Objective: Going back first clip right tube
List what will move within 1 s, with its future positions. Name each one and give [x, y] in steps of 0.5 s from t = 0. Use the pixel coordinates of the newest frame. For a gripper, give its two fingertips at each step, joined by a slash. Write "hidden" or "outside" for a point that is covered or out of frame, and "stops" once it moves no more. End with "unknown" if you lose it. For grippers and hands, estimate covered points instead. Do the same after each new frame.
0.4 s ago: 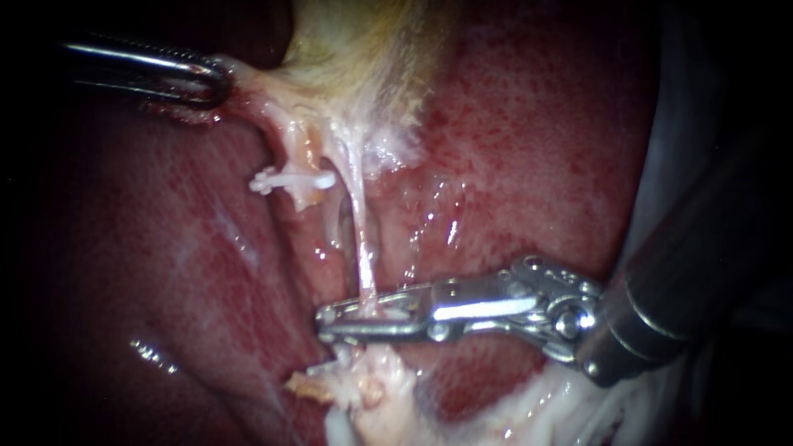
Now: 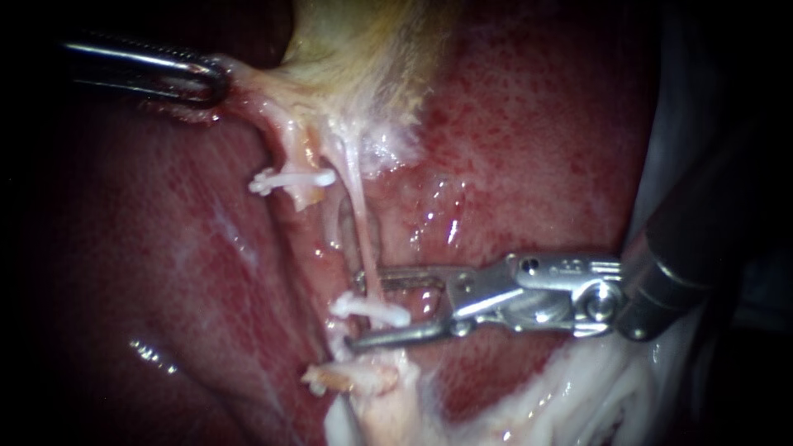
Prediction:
right gripper: [357, 280]/[348, 344] [441, 250]/[444, 332] [493, 211]/[496, 294]

